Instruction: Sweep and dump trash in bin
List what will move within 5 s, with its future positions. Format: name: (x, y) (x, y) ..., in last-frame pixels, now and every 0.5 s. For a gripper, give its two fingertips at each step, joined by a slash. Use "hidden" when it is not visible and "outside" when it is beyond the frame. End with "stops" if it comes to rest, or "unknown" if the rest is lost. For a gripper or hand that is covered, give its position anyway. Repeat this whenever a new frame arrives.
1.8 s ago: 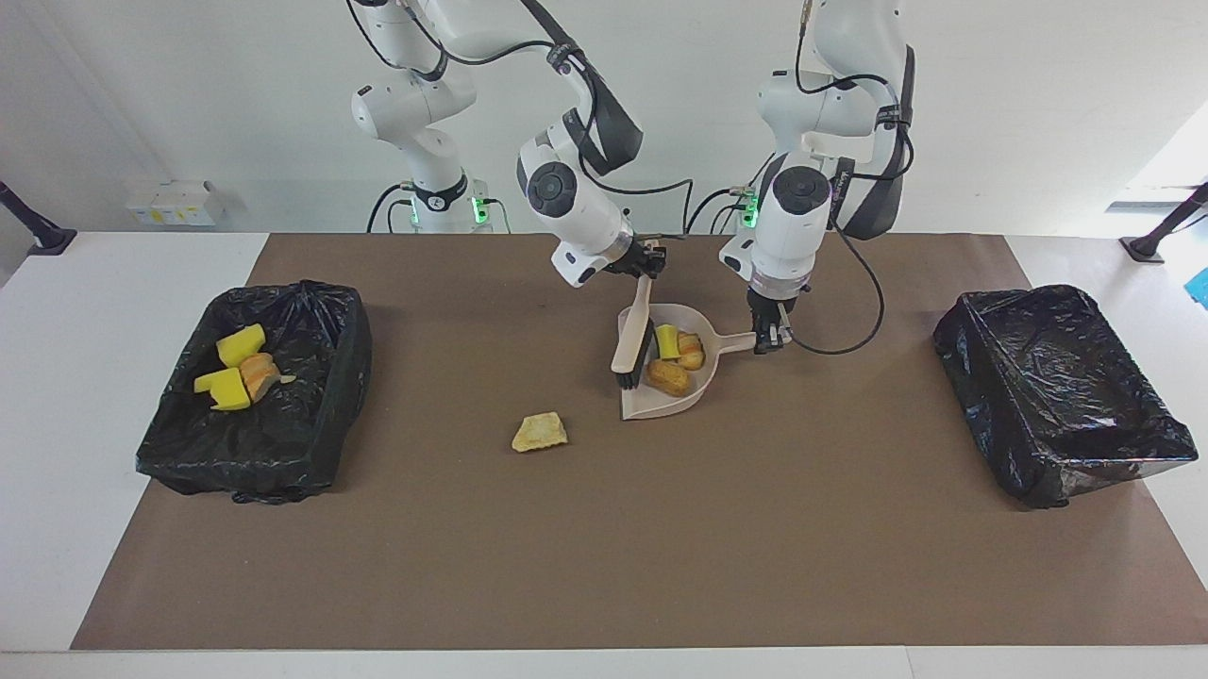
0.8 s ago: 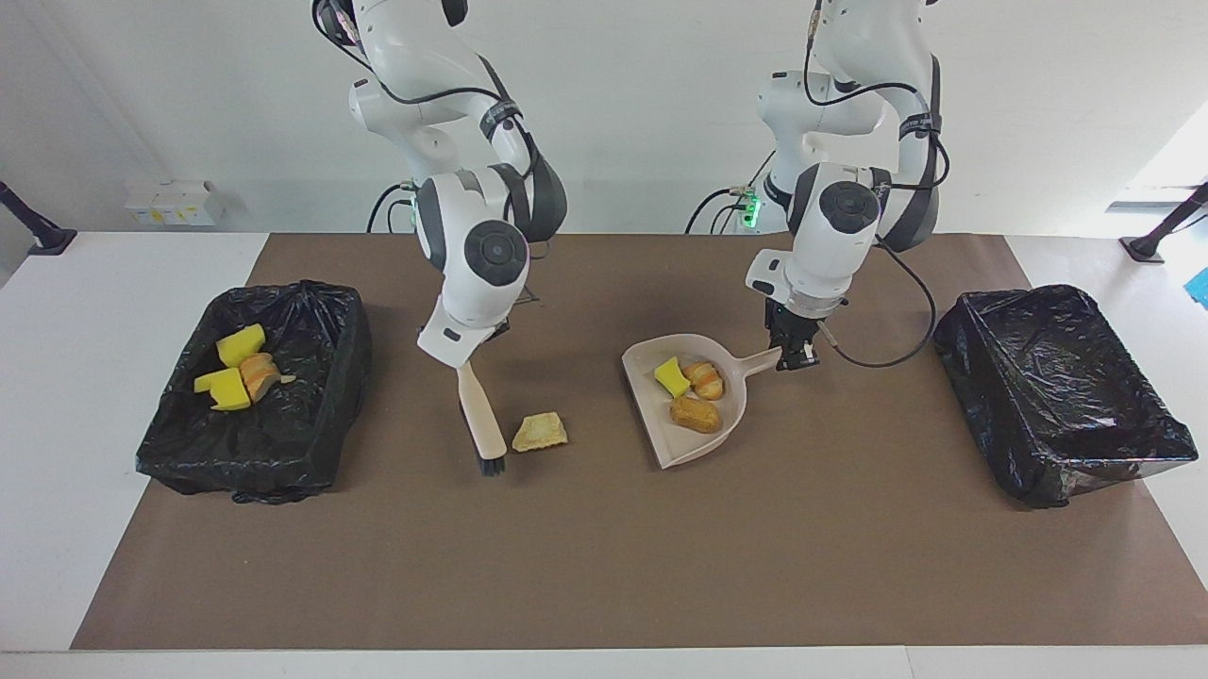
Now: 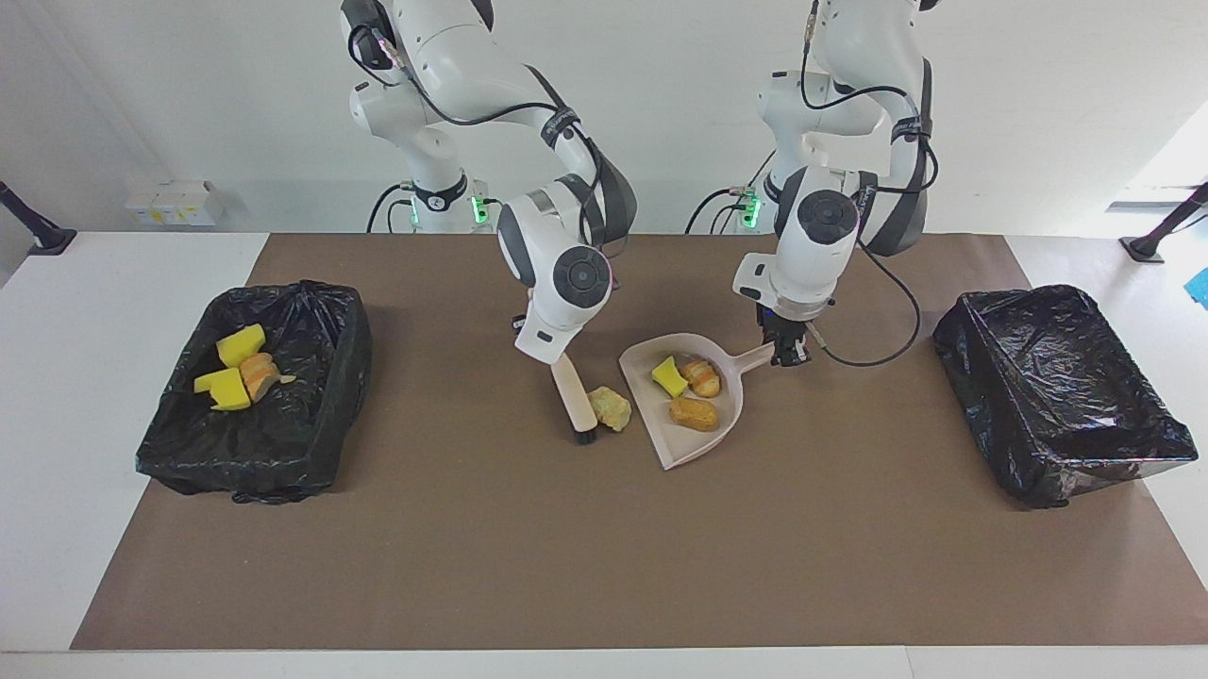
beige hand brush: (568, 385) (622, 353) (576, 317) (528, 294) (564, 288) (608, 288) (619, 295) stops
beige dustpan: (687, 394) (674, 394) (677, 393) (698, 394) (750, 378) (842, 343) (964, 319) (1042, 323) (1102, 344) (1136, 341) (1154, 325)
yellow sponge piece: (668, 375) (661, 375) (663, 374) (685, 374) (737, 358) (827, 324) (946, 299) (1024, 302) (1072, 322) (1058, 340) (1021, 351)
oblong brown nugget: (693, 413) (689, 413) (692, 415) (714, 418) (768, 407) (860, 374) (989, 345) (1071, 344) (1125, 362) (1111, 384) (1070, 404)
small croissant: (700, 377) (687, 379) (690, 381) (711, 383) (762, 369) (848, 337) (967, 312) (1051, 313) (1107, 327) (1081, 356) (1023, 387)
pale yellow bread wedge: (610, 407) (651, 398) (646, 398) (670, 395) (723, 377) (816, 339) (940, 314) (1013, 323) (1063, 349) (1068, 359) (1051, 358)
robot's left gripper: (768, 349)/(777, 363) (754, 354)/(762, 368) (758, 359)/(765, 373) (785, 368)/(792, 383) (838, 360)/(845, 377) (934, 327)/(943, 344) (1053, 294)/(1066, 310) (1146, 282)/(1159, 297) outside outside outside
robot's right gripper: (538, 327)/(551, 323) (606, 298)/(619, 295) (560, 251)/(574, 249) (500, 228)/(516, 228) (558, 227)/(571, 226) (603, 237)/(616, 237) (612, 245)/(624, 245) (612, 251)/(624, 251) (610, 256)/(622, 255) (599, 260)/(632, 259) (551, 282)/(601, 283)

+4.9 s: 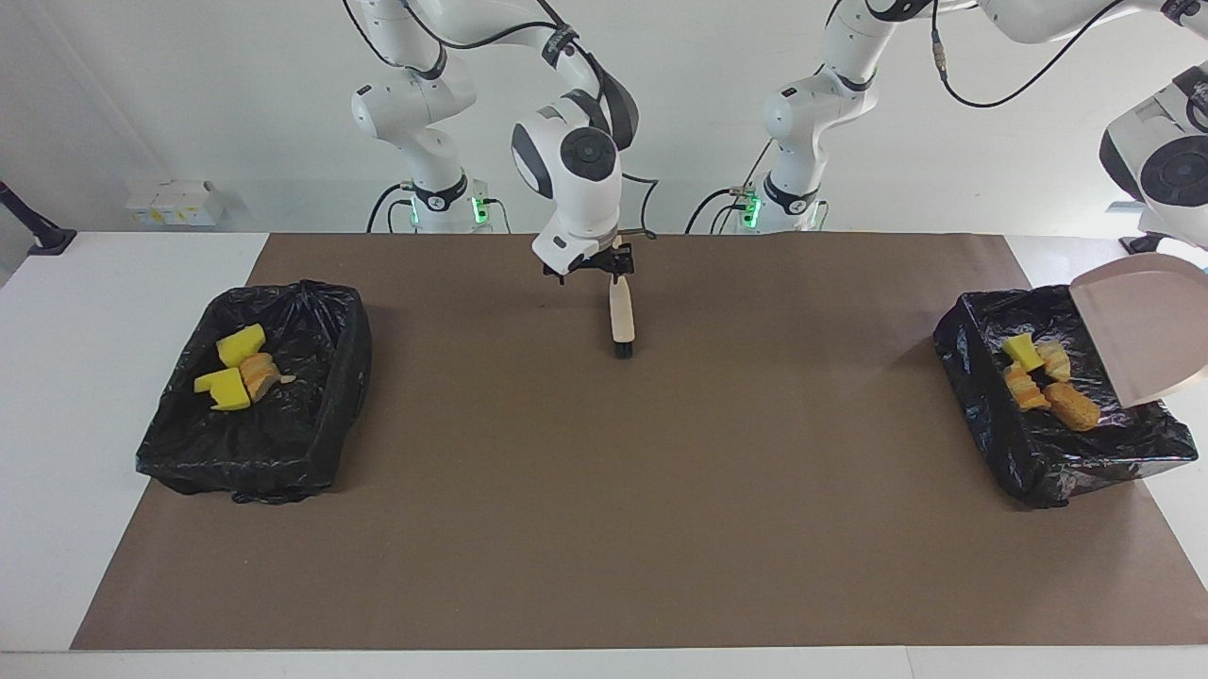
beige dustpan: (1155, 324) (1145, 328) (1064, 356) (987, 409) (897, 465) (792, 488) (692, 484) (630, 481) stops
robot's left gripper: outside outside (1175, 282)/(1194, 296) (1054, 327)/(1074, 339) (928, 366)/(949, 374) (774, 388)/(794, 390) (649, 385)/(666, 385) (610, 396)/(642, 394) (688, 400)/(741, 393) (819, 392)/(877, 395) (903, 300)/(968, 308)
robot's right gripper: (565, 280)/(614, 280) (465, 293)/(523, 297) (347, 265)/(412, 269) (274, 206)/(340, 213) (251, 208)/(317, 215) stops

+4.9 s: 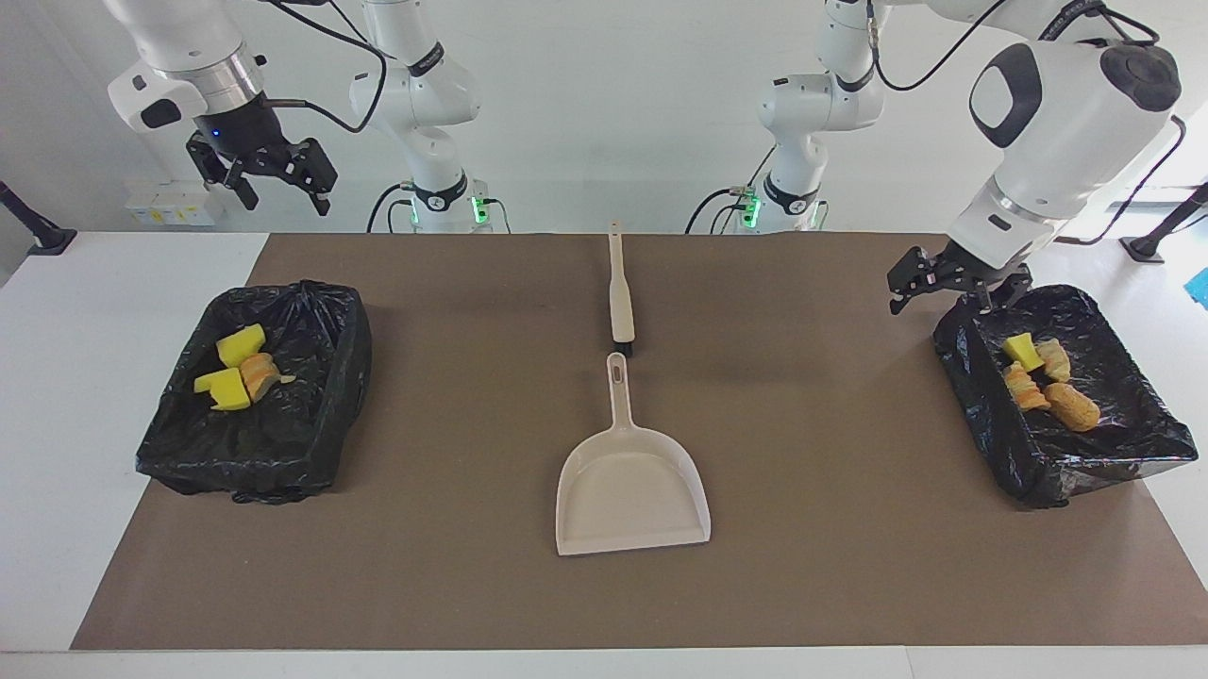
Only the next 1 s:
robot's left gripper: (897, 313)/(961, 321) (915, 264)/(984, 270) (916, 261)/(984, 266)

